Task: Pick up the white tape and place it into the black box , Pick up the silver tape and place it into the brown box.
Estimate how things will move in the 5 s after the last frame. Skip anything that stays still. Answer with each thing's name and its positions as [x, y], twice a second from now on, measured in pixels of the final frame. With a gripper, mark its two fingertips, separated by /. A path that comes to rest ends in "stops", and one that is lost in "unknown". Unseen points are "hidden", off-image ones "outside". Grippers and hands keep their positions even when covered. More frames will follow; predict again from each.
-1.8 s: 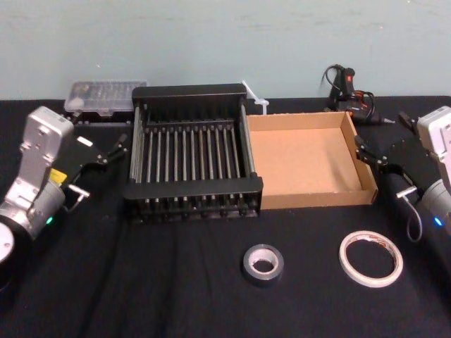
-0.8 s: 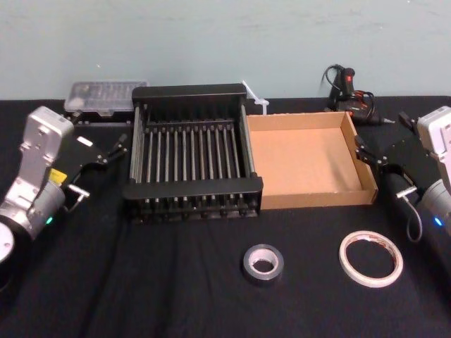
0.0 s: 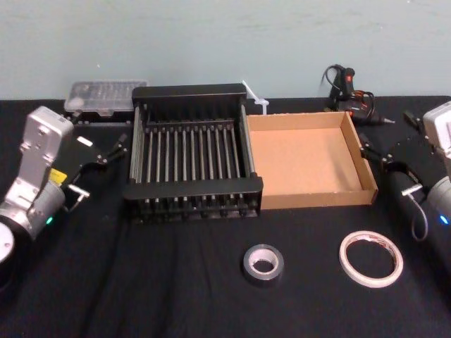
robot's right gripper: [366, 136]/[407, 117] [385, 149]/[428, 129] [393, 192]/[432, 168] [386, 227]/[422, 203] [377, 239]/[412, 216] [372, 243]/[406, 221] [371, 248]/[404, 227] [370, 249]/[403, 228] [369, 249]/[403, 228] [369, 249]/[402, 228] [373, 246]/[397, 231]

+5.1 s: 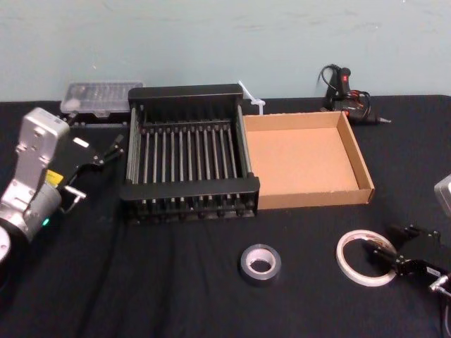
white tape roll: [370, 259] [370, 258] [370, 255] [370, 240] [369, 225] [364, 208] [346, 183] [320, 164] [289, 149] [260, 140] [235, 138]
robot's right gripper: [375, 245]/[395, 232] [385, 241]/[390, 237] [386, 240]/[389, 238] [386, 238]/[389, 236] [389, 219]/[392, 217] [382, 190]/[385, 188] [364, 164]/[368, 162] [340, 143]/[343, 140] [305, 123]/[308, 121] [278, 121]/[280, 118] [252, 118]/[255, 115]

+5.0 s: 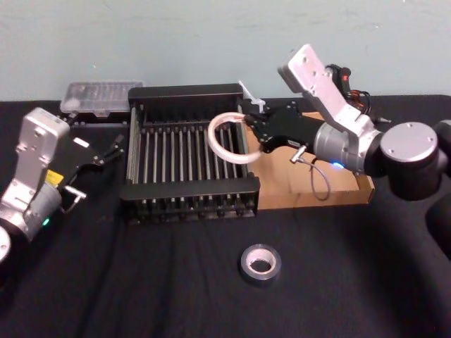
white tape roll: [235, 138] [220, 137] [223, 145] [202, 142] stops
robot's right gripper: [252, 118]/[255, 115] [238, 117]/[240, 114] [236, 118]/[242, 112] [228, 124]/[247, 105] [224, 130]/[252, 101] [226, 130]/[254, 101] [248, 133]/[277, 104] [282, 174]/[311, 143] [286, 224]/[312, 190] [271, 244]/[295, 210] [263, 253]/[286, 220]

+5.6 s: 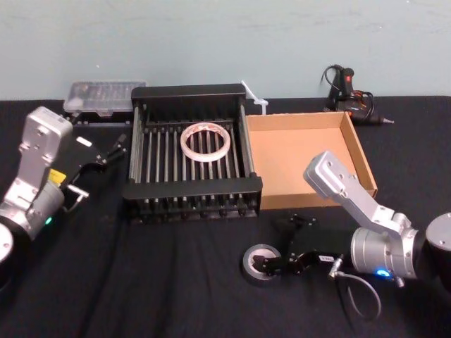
silver tape roll: [263, 265] [263, 265] [263, 265] [263, 265] [261, 262] [273, 234] [284, 205] [296, 175] [307, 152] [310, 149] [311, 154]
robot's right gripper: [258, 258]/[281, 226] [257, 261]/[279, 229] [257, 261]/[279, 229] [258, 257]/[277, 232] [264, 250]/[272, 239] [267, 247]/[271, 242] [278, 219]/[282, 214] [308, 160]/[313, 156] [316, 137]/[321, 134] stops

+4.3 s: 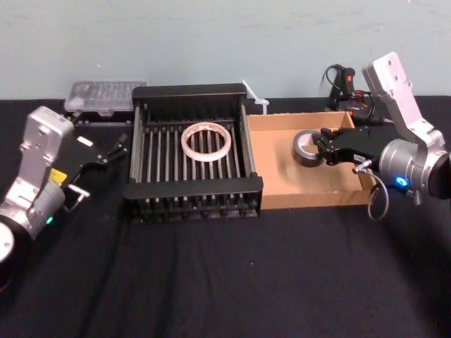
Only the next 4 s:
silver tape roll: [310, 149] [310, 149] [314, 161] stops
robot's right gripper: [318, 138]/[323, 135] [317, 138]/[323, 135] [309, 141]/[328, 132] [302, 145]/[335, 128] [313, 129]/[349, 112] [342, 140]/[383, 122] [347, 152]/[388, 136] stops

